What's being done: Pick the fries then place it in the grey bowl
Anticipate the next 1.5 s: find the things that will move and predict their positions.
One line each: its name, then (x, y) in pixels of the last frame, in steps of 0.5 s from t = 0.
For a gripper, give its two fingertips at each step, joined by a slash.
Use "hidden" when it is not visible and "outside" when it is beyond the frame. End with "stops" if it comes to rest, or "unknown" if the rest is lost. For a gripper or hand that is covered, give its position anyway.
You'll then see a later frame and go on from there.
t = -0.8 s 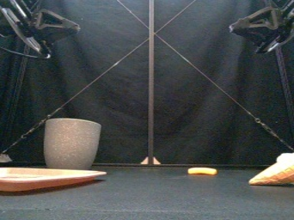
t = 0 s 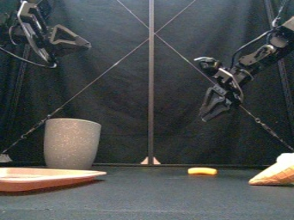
left gripper: (90, 45)/(90, 47) (91, 54)/(90, 56) (89, 59)/(88, 61) (89, 62)/(87, 63)
right gripper: (204, 121)/(201, 118) (209, 150)/(202, 143) (206, 164)/(199, 161) (203, 171)/(201, 169)

